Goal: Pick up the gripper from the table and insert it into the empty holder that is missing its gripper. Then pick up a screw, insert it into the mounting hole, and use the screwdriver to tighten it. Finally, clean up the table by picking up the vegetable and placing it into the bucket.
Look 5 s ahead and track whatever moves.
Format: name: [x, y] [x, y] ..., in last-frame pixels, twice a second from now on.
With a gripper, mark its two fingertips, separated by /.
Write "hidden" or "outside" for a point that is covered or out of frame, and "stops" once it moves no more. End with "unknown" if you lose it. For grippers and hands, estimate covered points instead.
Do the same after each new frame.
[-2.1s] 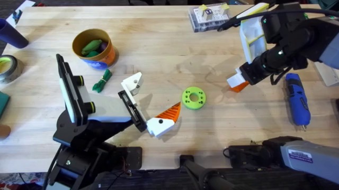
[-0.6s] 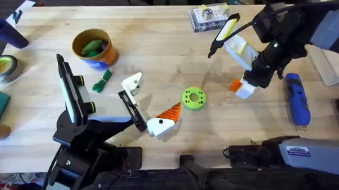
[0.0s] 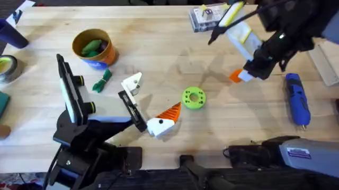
orange gripper finger: [238, 75] [252, 45] [247, 41] [190, 63] [163, 75] [152, 79] [151, 79] [147, 77] [145, 76] stops
left gripper: [141, 73]/[181, 102] [141, 73]/[181, 102] [141, 73]/[181, 102] [141, 73]/[181, 102] [141, 73]/[180, 101] [139, 72]/[180, 99] [138, 72]/[179, 98] [136, 70]/[177, 96] [133, 69]/[176, 93] stops
right gripper: [235, 75]/[238, 78] [253, 49]/[258, 41] [248, 44]/[251, 41] [187, 62]/[193, 66] [162, 72]/[167, 78] [154, 74]/[158, 80] [152, 74]/[157, 80] [149, 72]/[154, 79] [146, 70]/[151, 78] [144, 70]/[149, 78] [143, 70]/[148, 77]

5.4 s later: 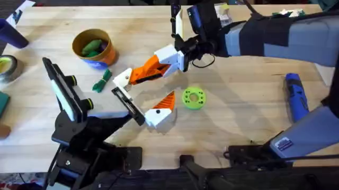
orange gripper finger: [143, 75] [145, 75] [147, 75] [149, 76] [149, 78] [147, 81] [146, 82] [146, 82] [156, 90] [156, 90] [149, 83]
left gripper: [131, 68]/[174, 90] [132, 69]/[175, 91] [134, 70]/[176, 93] [138, 71]/[179, 99] [141, 72]/[180, 103] [142, 73]/[181, 104] [142, 73]/[181, 105] [160, 77]/[181, 105] [173, 82]/[185, 120] [173, 82]/[185, 119] [164, 74]/[182, 106]
right gripper: [141, 70]/[147, 77] [143, 69]/[148, 76] [144, 69]/[150, 75] [146, 70]/[152, 76] [146, 72]/[151, 78] [144, 73]/[149, 79] [143, 74]/[148, 80] [142, 73]/[148, 80] [144, 72]/[148, 78] [147, 65]/[152, 76] [151, 61]/[155, 71]

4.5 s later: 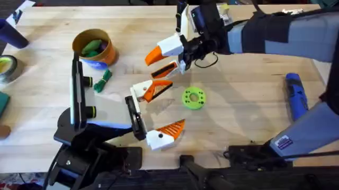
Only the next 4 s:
orange gripper finger: [156, 90] [149, 83] [145, 80] [144, 80] [142, 79] [137, 77] [130, 75] [130, 74] [133, 75]
left gripper: [173, 82]/[185, 119] [164, 74]/[182, 106] [159, 70]/[180, 100] [159, 70]/[180, 100] [157, 69]/[179, 98] [151, 66]/[174, 91] [143, 63]/[169, 83] [142, 63]/[169, 82] [147, 66]/[171, 85]
right gripper: [147, 65]/[152, 76] [151, 61]/[155, 71] [147, 68]/[152, 77] [146, 70]/[151, 76] [144, 71]/[149, 76] [136, 69]/[142, 74] [127, 67]/[133, 73] stops

